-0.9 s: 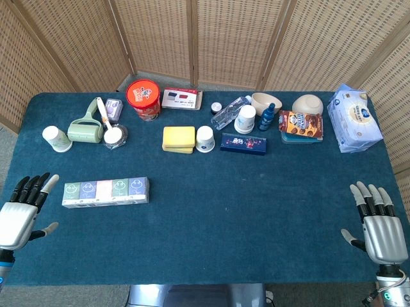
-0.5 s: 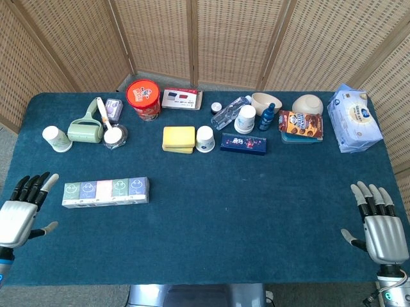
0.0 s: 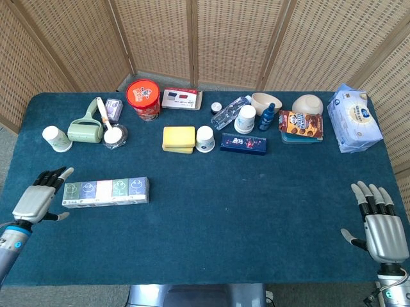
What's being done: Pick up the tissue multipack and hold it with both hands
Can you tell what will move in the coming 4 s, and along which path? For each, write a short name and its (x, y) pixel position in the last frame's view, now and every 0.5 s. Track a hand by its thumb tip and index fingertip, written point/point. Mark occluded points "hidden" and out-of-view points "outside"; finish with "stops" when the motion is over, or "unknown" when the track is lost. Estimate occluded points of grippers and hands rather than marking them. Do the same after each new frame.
pastel tissue multipack: (106, 193) (106, 193) (106, 192) (134, 189) (170, 188) (210, 191) (228, 192) (233, 194) (238, 194)
left robot hand: (68, 214)/(72, 169) (75, 209)/(82, 169) (78, 210)/(79, 182) (102, 201)/(109, 173) (136, 195)/(146, 168) (174, 196)/(185, 169) (191, 198)/(202, 170) (196, 201)/(207, 172) (193, 204)/(206, 164)
right robot hand: (341, 230)/(353, 185) (341, 230)/(353, 185) (340, 230)/(353, 185) (321, 229)/(325, 184) (298, 226)/(294, 181) (274, 223)/(267, 177) (257, 221)/(250, 174) (250, 217)/(246, 179) (253, 214)/(252, 182)

